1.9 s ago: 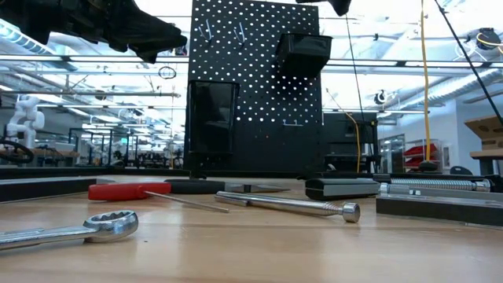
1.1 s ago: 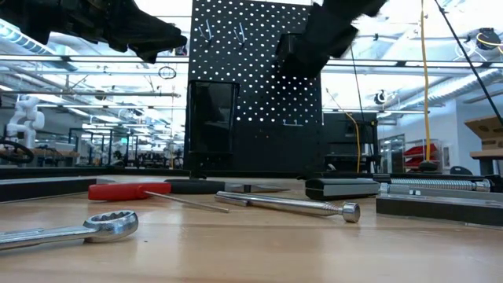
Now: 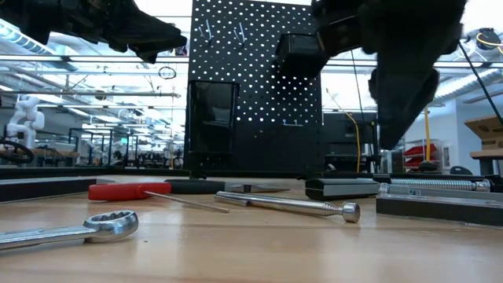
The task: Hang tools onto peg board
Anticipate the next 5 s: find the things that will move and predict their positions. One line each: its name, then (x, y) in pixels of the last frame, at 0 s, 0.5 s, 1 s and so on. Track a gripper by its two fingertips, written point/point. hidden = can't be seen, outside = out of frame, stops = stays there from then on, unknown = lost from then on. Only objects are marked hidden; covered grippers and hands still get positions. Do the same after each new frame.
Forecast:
black rectangular bar tool: (442, 211) (442, 211) (440, 209) (439, 207) (388, 135) (305, 17) (303, 2) (299, 28) hidden hidden hidden
robot's left gripper: (185, 42)/(179, 35) (185, 41)/(179, 35) (185, 41)/(179, 35) (185, 41)/(179, 35) (185, 41)/(179, 34) (185, 41)/(179, 34) (185, 42)/(179, 35) (185, 42)/(178, 36) (185, 43)/(178, 36) (177, 54)/(169, 46) (177, 60)/(170, 52)
robot's right gripper: (381, 126)/(383, 148) (426, 198)/(421, 203) (435, 241)/(433, 234) (436, 238)/(433, 234) (362, 116)/(360, 125) (299, 19)/(304, 24) outside (292, 22)/(299, 24) (288, 23)/(300, 26) (285, 22)/(296, 28) (308, 27)/(316, 35)

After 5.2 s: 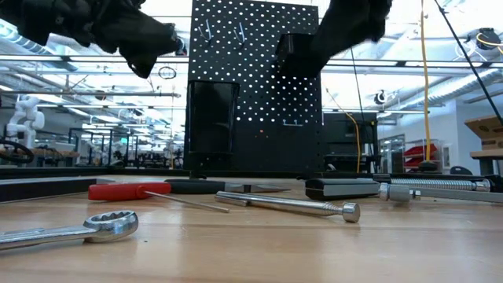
silver telescopic magnet tool: (288, 205) (288, 205) (288, 205) (287, 205) (286, 205) (284, 205) (274, 158) (257, 79) (224, 11) hidden hidden
robot's left gripper: (177, 46)/(169, 34) (168, 22)/(154, 4) (199, 69)/(180, 63) (251, 134)/(235, 136) (274, 200)/(260, 208) (255, 214)/(242, 220) (245, 188)/(243, 188) (238, 83)/(237, 83) (231, 7)/(231, 7) outside outside
robot's right gripper: (312, 50)/(319, 59) (313, 71)/(315, 83) (314, 69)/(316, 83) (316, 71)/(318, 84) (324, 79)/(324, 91) stops

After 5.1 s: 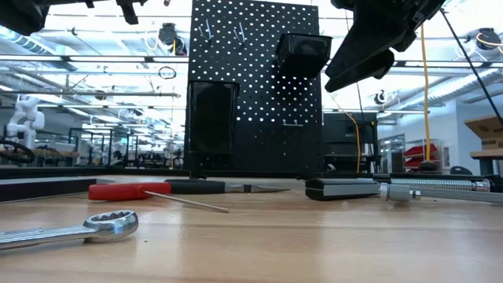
silver telescopic magnet tool: hidden hidden (197, 18) (215, 38) (215, 42) (215, 47) hidden hidden hidden hidden hidden
robot's left gripper: outside outside (199, 15)/(199, 15) (215, 38)/(215, 38) (215, 44)/(215, 43) (213, 48)/(214, 47) (211, 53)/(216, 47) (211, 46)/(216, 40) (189, 37)/(189, 28) outside (155, 8)/outside

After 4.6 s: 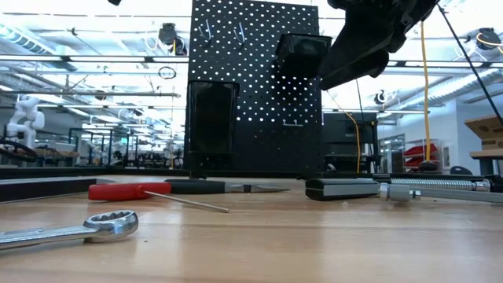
robot's left gripper: outside (152, 12)/outside (143, 29)/(140, 9) (110, 97)/(113, 83) (64, 134)/(71, 126) (15, 173)/(23, 173) (34, 173)/(57, 170) (46, 171)/(83, 168) (57, 170)/(94, 169) (47, 195)/(82, 201) (58, 197)/(76, 201)
robot's right gripper: (317, 76)/(319, 88) (317, 75)/(320, 88) (324, 69)/(326, 85) (327, 72)/(329, 88) (327, 110)/(328, 121) (321, 98)/(322, 113) stops

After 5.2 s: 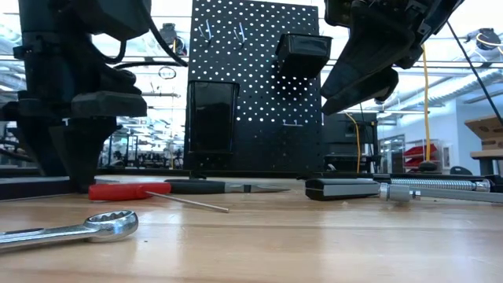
gray spirit level: (38, 188) (78, 105) (159, 37) (197, 16) (210, 24) (220, 34) (221, 79) (220, 97) (219, 101) stops
robot's left gripper: (66, 189)/(84, 192) (138, 107)/(154, 99) (187, 5)/outside outside (214, 3)/outside (226, 3)/outside (221, 8)/(238, 4) (220, 7)/(238, 3) outside (166, 44)/(185, 48) (157, 55)/(165, 59)

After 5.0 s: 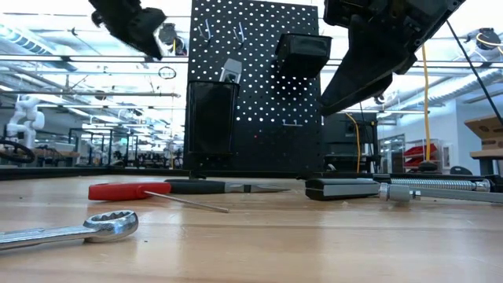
robot's left gripper: (153, 56)/(161, 59) (179, 50)/(181, 47) (189, 64)/(189, 63) (195, 81)/(195, 81) (194, 85)/(194, 85) (193, 55)/(193, 55) (183, 8)/(183, 7) outside (142, 77)/(142, 76) (150, 80)/(143, 68) (171, 55)/(148, 33)
robot's right gripper: (320, 104)/(320, 114) (303, 101)/(307, 111) (303, 102)/(305, 111) (302, 103)/(305, 111) (302, 104)/(305, 112) (304, 105)/(306, 113) (307, 109)/(310, 117) stops

